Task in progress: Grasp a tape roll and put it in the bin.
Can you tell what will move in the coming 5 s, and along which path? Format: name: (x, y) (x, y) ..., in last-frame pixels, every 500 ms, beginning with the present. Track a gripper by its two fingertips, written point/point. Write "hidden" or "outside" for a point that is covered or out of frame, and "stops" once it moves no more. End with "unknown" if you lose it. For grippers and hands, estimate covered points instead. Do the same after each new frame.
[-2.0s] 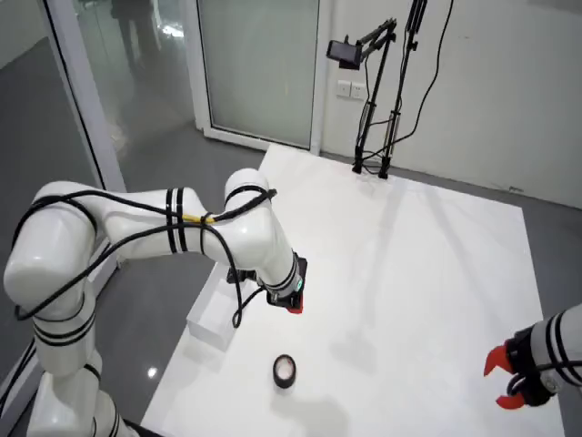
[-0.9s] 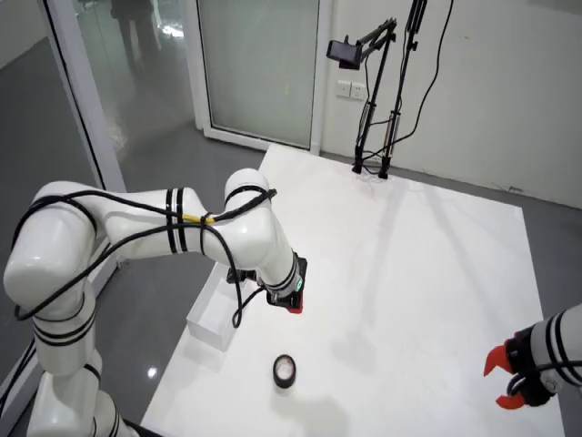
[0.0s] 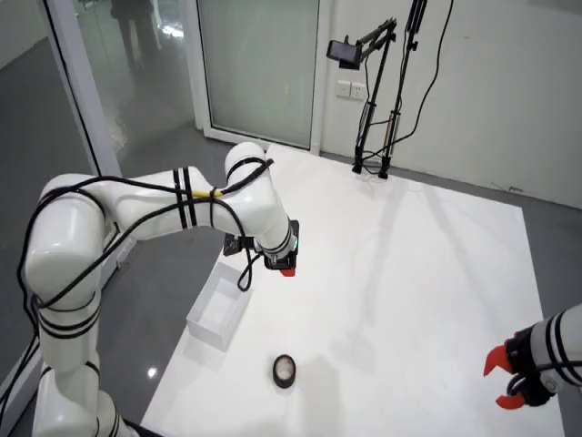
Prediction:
black tape roll: (285, 371) (285, 371) (285, 371) (285, 371) (285, 371) (285, 371) (285, 372) (285, 372) (284, 366) (281, 355) (276, 331)
gripper: (291, 264)/(290, 273) (291, 270)/(289, 301) (285, 291)/(283, 324) (280, 314)/(277, 346) (281, 334)/(279, 367) (282, 339)/(280, 371) (290, 343)/(289, 374) (292, 345)/(291, 376) (287, 357)/(287, 358) (286, 355)/(286, 355) (281, 326)/(281, 326)

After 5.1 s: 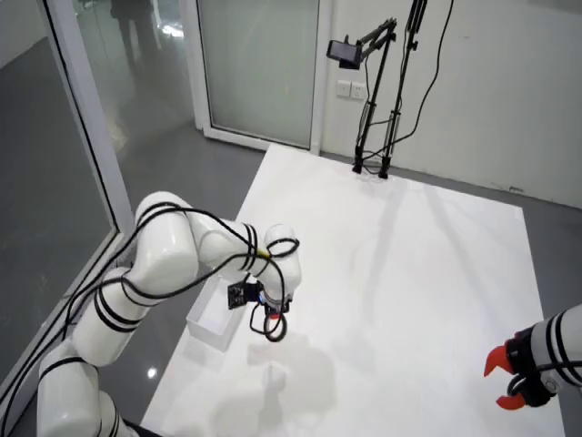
black tape roll: (276, 327) (246, 287) (222, 273) (220, 289) (224, 303) (229, 297) (228, 298) (228, 299) (228, 299) hidden (230, 296)
gripper: (277, 316)/(277, 317) (248, 275)/(248, 275) (225, 260)/(225, 261) (223, 276)/(223, 276) (225, 273)/(226, 299) (226, 291)/(226, 291) (242, 279)/(242, 280) (262, 301)/(262, 302) (271, 332)/(271, 332) (269, 334)/(269, 335) (262, 299)/(262, 300)

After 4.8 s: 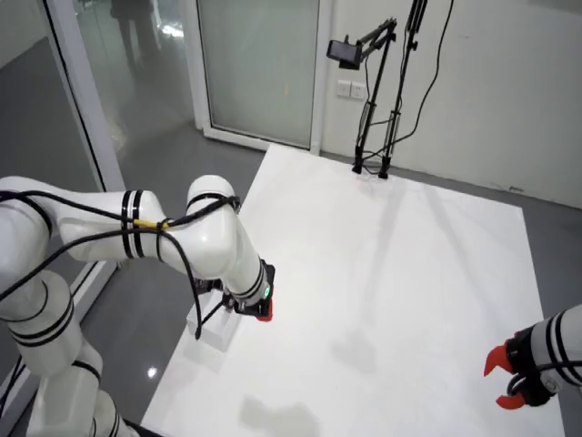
gripper: (265, 313)/(265, 313) (260, 289)/(260, 289) (287, 293)/(287, 293) (314, 316)/(314, 317) (319, 326)/(319, 327) (318, 329)/(318, 329) (316, 320)/(316, 320) (315, 313)/(315, 313) stops

